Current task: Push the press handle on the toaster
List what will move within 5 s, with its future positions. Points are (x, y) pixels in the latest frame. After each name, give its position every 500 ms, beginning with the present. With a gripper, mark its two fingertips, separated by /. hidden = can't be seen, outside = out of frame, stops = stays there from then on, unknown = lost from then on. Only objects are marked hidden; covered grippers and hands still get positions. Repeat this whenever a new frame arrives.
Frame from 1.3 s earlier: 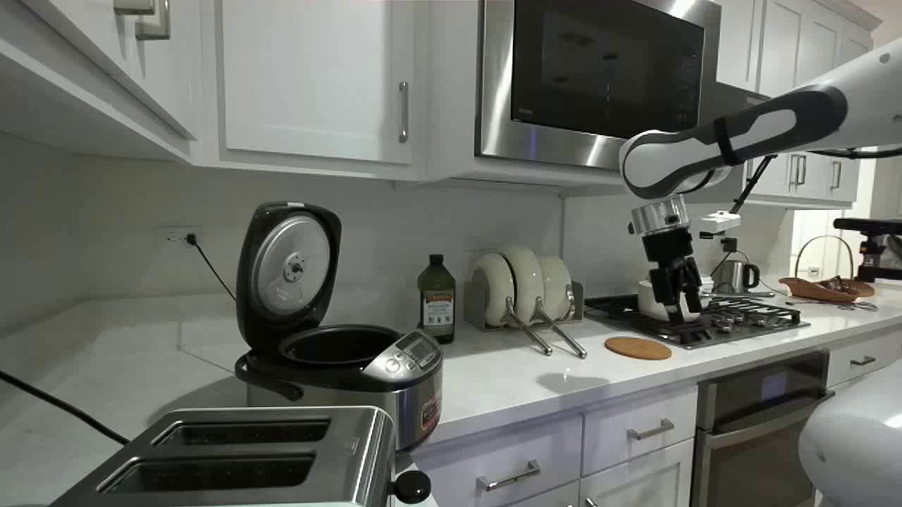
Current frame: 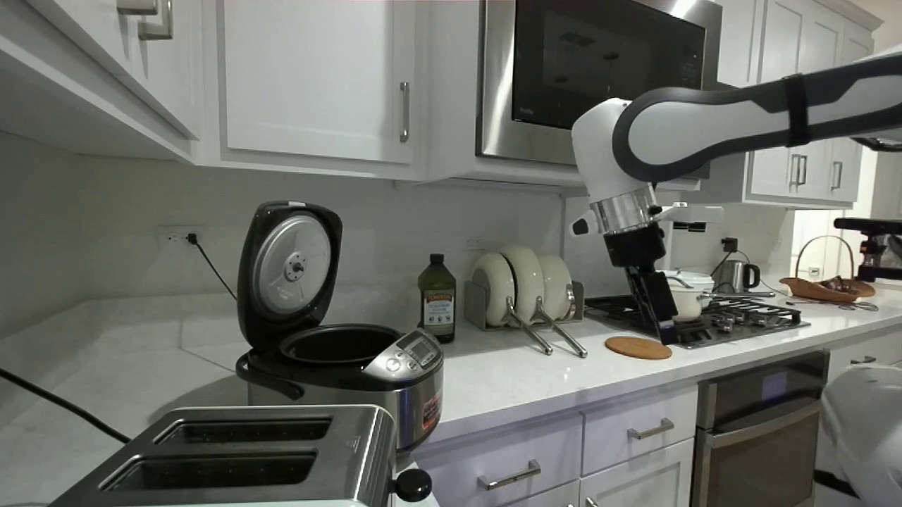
gripper: (650, 324)/(667, 342) (648, 333)/(686, 349) (647, 358)/(708, 380) (596, 376)/(658, 406) (545, 385)/(601, 428) (511, 374)/(563, 425) (467, 391)/(496, 444) (427, 416)/(431, 435) (423, 422)/(424, 423) (420, 444)/(420, 445) (413, 467)/(413, 468)

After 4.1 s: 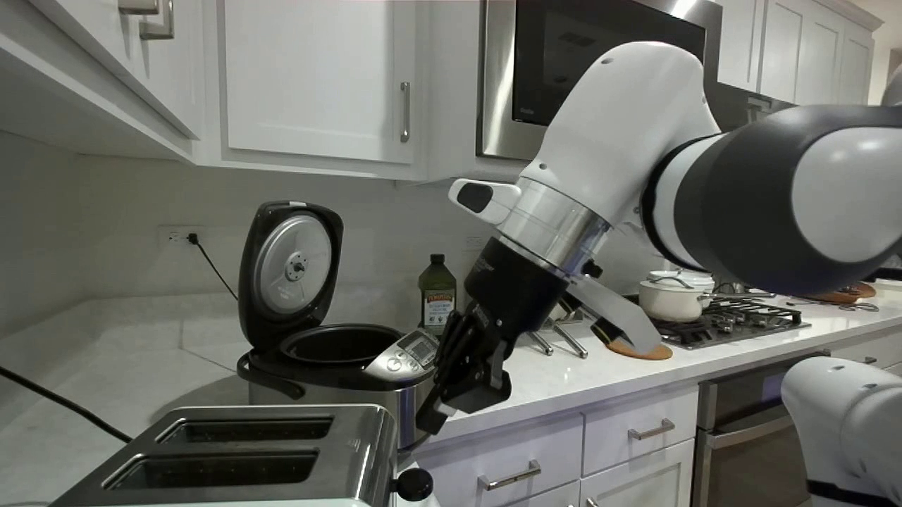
gripper: (423, 424)/(423, 424) (419, 447)/(419, 448) (413, 470)/(413, 471) (408, 483)/(408, 483) (407, 502)/(407, 503) outside outside outside outside outside (404, 477)/(404, 478)

